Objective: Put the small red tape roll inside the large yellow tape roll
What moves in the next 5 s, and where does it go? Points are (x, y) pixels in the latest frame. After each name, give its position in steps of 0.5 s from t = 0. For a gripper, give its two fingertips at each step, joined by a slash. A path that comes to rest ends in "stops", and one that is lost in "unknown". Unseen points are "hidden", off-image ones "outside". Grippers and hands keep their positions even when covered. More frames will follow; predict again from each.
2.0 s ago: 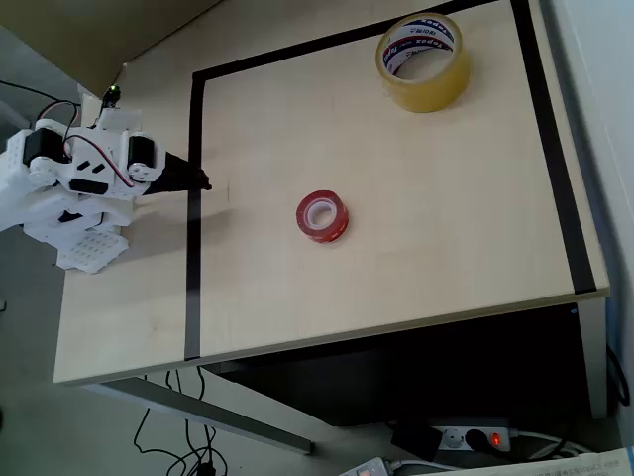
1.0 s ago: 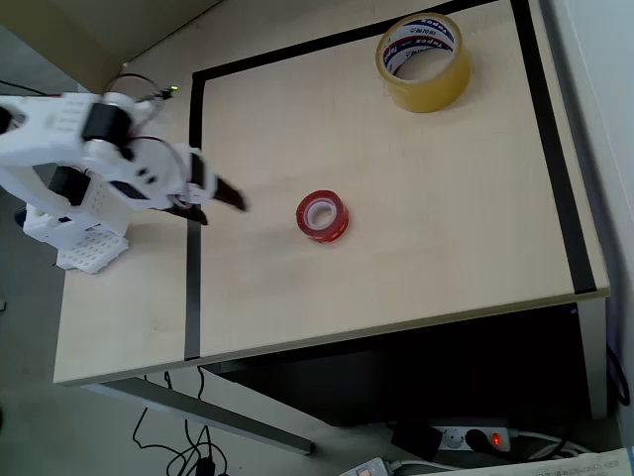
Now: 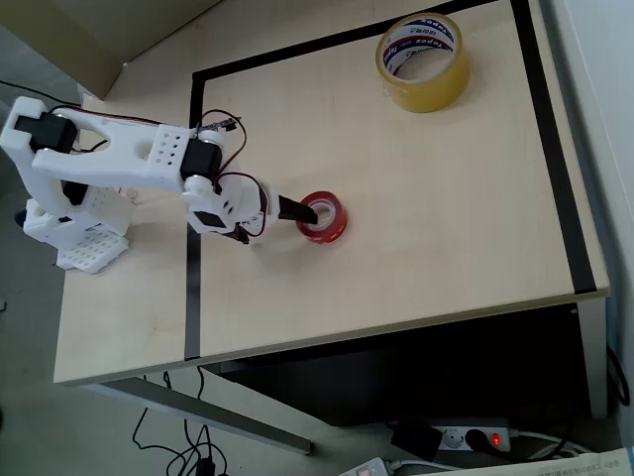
small red tape roll: (321, 217) (295, 222) (336, 154) (387, 25) (420, 66) (415, 67) (391, 154) (402, 143) (383, 147) (364, 152) (351, 154)
gripper: (250, 239)/(314, 228) (255, 241)/(264, 239) (346, 165)/(353, 157) (392, 53)/(394, 42) (403, 86)/(411, 68) (383, 123)/(406, 88) (369, 138)/(395, 105) (387, 149)/(413, 114) (414, 160)/(415, 157) (391, 161)/(391, 161) (346, 151)/(351, 146)

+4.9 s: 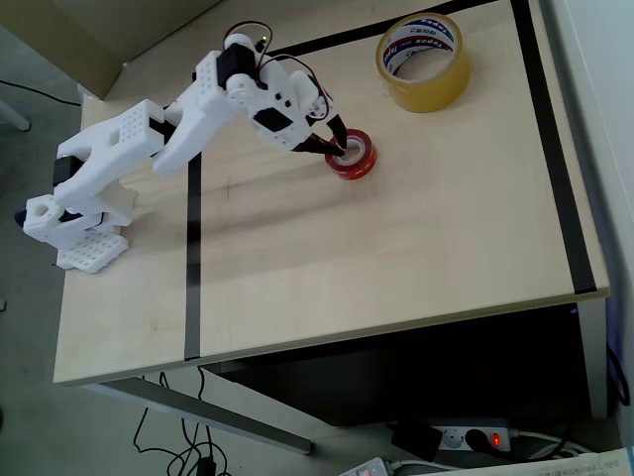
small red tape roll: (351, 154) (351, 154) (351, 154) (351, 154) (346, 158) (336, 167) (365, 131) (393, 53) (416, 45) (428, 62) (428, 62)
gripper: (345, 149)/(345, 149) (332, 148)/(356, 127) (318, 161)/(348, 140) (313, 164)/(346, 144) (306, 179)/(340, 163) (303, 189)/(312, 185) (358, 155)/(365, 149) (399, 65)/(402, 55) (406, 60)/(410, 48) (400, 77)/(408, 59) (310, 162)/(310, 162)

